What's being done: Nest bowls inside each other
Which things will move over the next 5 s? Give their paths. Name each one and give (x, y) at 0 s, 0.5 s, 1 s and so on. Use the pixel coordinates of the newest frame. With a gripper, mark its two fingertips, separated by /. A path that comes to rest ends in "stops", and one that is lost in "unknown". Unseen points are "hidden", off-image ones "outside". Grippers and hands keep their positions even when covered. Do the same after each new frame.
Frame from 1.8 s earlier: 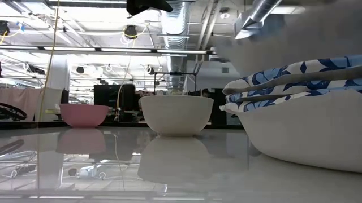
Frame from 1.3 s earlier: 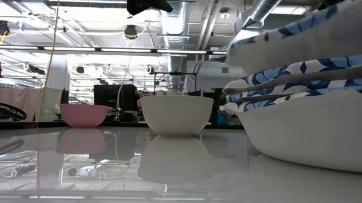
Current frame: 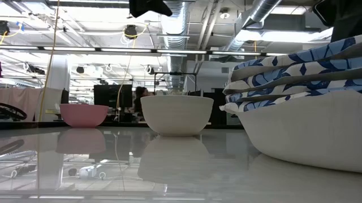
pink bowl: (84, 115) (84, 115) (84, 115) (84, 115) (84, 115) (87, 115) (97, 96) (111, 63) (130, 48) (151, 43) (160, 44)
robot's left gripper: (171, 14)/outside (152, 42)/(158, 32) (112, 83)/(118, 82) (98, 90)/(104, 93) (92, 106)/(97, 109) (95, 116)/(96, 116) (103, 95)/(103, 95) (106, 54)/(106, 54) (119, 49)/(119, 49) (140, 56)/(140, 56) (141, 58)/(141, 58)
robot's right gripper: (330, 49)/(344, 64) (328, 57)/(341, 71) (329, 61)/(341, 74) (322, 66)/(334, 77) (323, 65)/(335, 77) (321, 61)/(334, 74) (298, 64)/(310, 75) (226, 33)/(233, 47) (194, 16)/(199, 26) outside/(195, 5) (192, 2)/(197, 8)

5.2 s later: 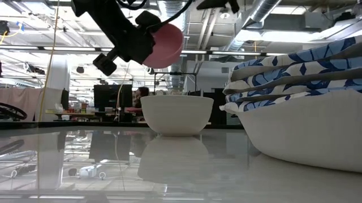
pink bowl: (161, 45) (165, 46) (166, 46) (171, 50) (176, 48) (214, 23) (268, 11) (310, 33) (314, 45) (317, 52) (317, 52)
robot's left gripper: (143, 60)/(143, 60) (148, 60)/(148, 60) (148, 60)/(148, 60) (151, 59)/(151, 59) (165, 36)/(160, 46) outside outside outside outside outside (136, 34)/(140, 23)
robot's right gripper: (188, 4)/(195, 12) (170, 19)/(179, 26) (171, 34)/(180, 38) (181, 44)/(182, 45) (187, 49)/(187, 49) (219, 36)/(219, 36) (267, 19)/(267, 20) (314, 61)/(315, 61) (333, 88)/(334, 90) (319, 69)/(323, 77) (295, 40)/(300, 48)

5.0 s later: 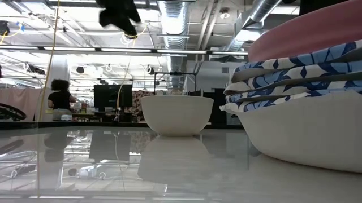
white bowl: (176, 115) (176, 115) (176, 115) (173, 72) (171, 29) (174, 2) (179, 2) (181, 5) (184, 10) (187, 14) (213, 5)
robot's left gripper: (136, 34)/(140, 23) (155, 92)/(160, 89) (158, 111)/(162, 110) (161, 86)/(162, 86) (156, 23)/(156, 23) outside outside outside outside outside outside
robot's right gripper: (295, 40)/(300, 48) (290, 42)/(296, 49) (286, 42)/(292, 49) (275, 52)/(283, 56) (217, 15)/(223, 20) outside outside outside (202, 6)/(207, 8) (202, 21)/(202, 21) (206, 43)/(206, 44)

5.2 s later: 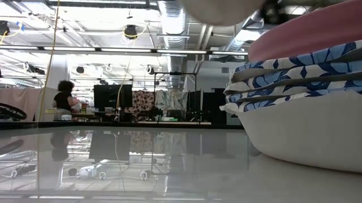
white bowl: (223, 1) (290, 9) (311, 30) (314, 45) stops
orange bowl: hidden hidden hidden hidden hidden hidden (0, 103) (90, 74) (145, 37) (164, 20) (167, 16)
robot's left gripper: outside outside outside outside outside outside outside (79, 79)/(79, 79) (134, 30)/(134, 30) (149, 12)/(149, 12) (148, 6)/(148, 6)
robot's right gripper: (221, 26)/(221, 26) (307, 22)/(308, 22) (349, 53)/(352, 56) (318, 33)/(329, 49) (316, 24)/(326, 43) (317, 24)/(326, 43) (312, 24)/(323, 43) (265, 41)/(279, 50) (224, 16)/(234, 23) outside outside

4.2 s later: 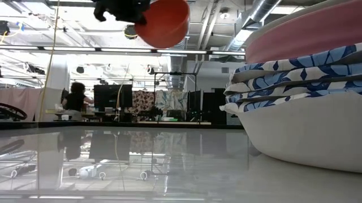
orange bowl: (162, 22) (165, 18) (168, 14) (172, 12) (186, 21) (234, 11) (280, 5) (310, 14) hidden hidden hidden
robot's left gripper: (143, 21)/(143, 21) (147, 10)/(147, 10) (149, 4)/(149, 4) (155, 2)/(155, 2) (161, 9)/(167, 8) outside outside outside stops
robot's right gripper: outside/(217, 6) outside outside/(193, 2) (188, 14)/(192, 16) (193, 35)/(194, 35) (227, 20)/(227, 20) (299, 25)/(299, 25) (340, 31)/(343, 34) (338, 19)/(351, 35) (326, 22)/(341, 39) outside/(325, 11)

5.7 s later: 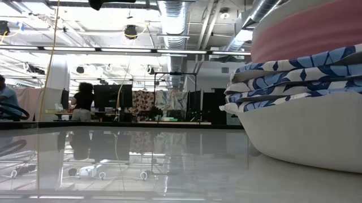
robot's left gripper: outside outside (136, 2)/outside (137, 5)/outside (136, 8)/outside (135, 10)/outside stops
robot's right gripper: (338, 23)/(339, 26) outside outside outside outside outside (355, 111)/(357, 110) (325, 88)/(326, 88) (333, 86)/(343, 87) (337, 108)/(344, 107) (312, 93)/(312, 93)

